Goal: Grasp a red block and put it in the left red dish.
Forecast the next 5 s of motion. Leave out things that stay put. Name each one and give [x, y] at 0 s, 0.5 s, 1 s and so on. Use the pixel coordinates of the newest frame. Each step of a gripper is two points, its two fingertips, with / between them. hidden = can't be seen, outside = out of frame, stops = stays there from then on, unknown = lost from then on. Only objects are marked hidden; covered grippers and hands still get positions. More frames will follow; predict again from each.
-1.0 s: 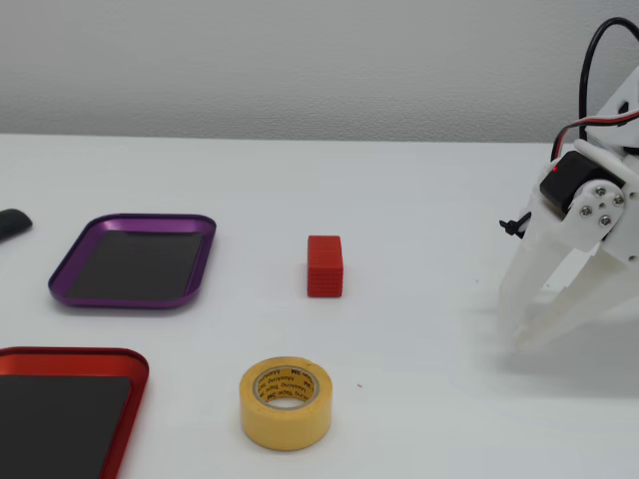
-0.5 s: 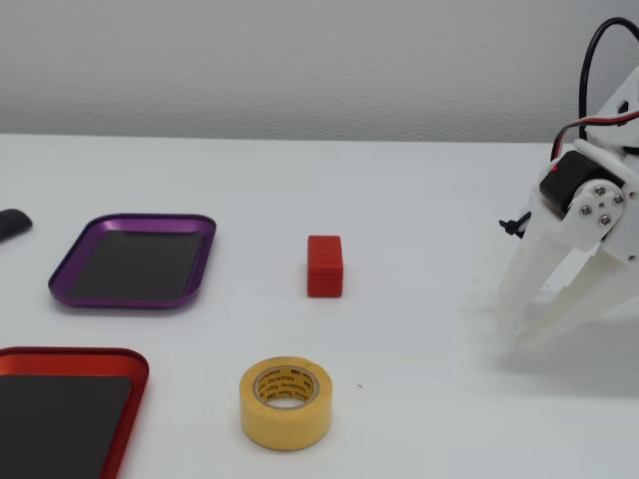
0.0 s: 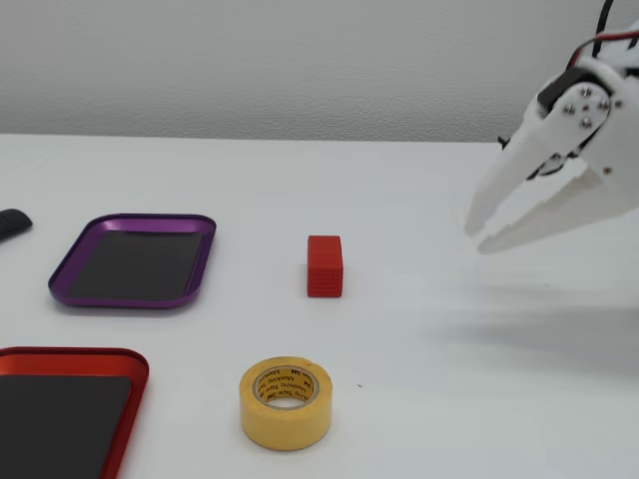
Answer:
red block: [324, 266] [324, 266] [324, 266] [331, 267] [355, 259] [360, 204] [363, 148] [256, 320] [107, 376] [31, 417] [3, 446]
white robot gripper: [470, 232]/[480, 249] [400, 190]/[483, 216] [320, 203]/[429, 223] [300, 263]/[395, 267] [326, 268]/[386, 270] [336, 212]/[388, 216] [340, 153]/[408, 164] [235, 333]/[302, 337] [74, 386]/[151, 389] [19, 384]/[121, 386] [35, 344]/[172, 345]

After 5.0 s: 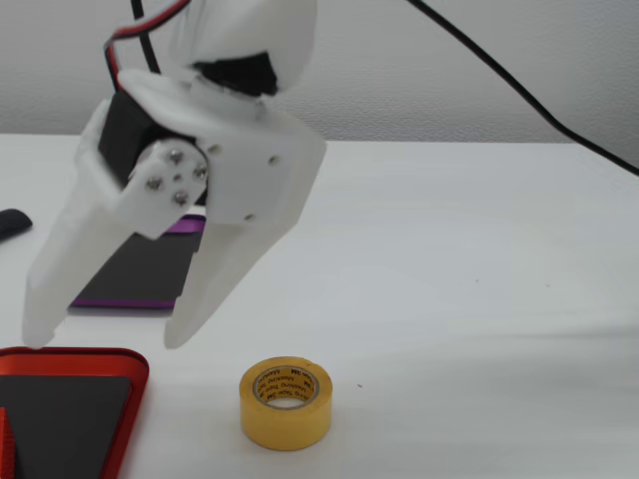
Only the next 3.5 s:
white robot gripper: [35, 344]/[172, 345] [165, 177]/[305, 197] [377, 130]/[477, 167] [411, 197]/[488, 231] [444, 265]/[498, 295] [477, 311]/[505, 333] [495, 320]/[506, 333] [495, 320]/[506, 333]

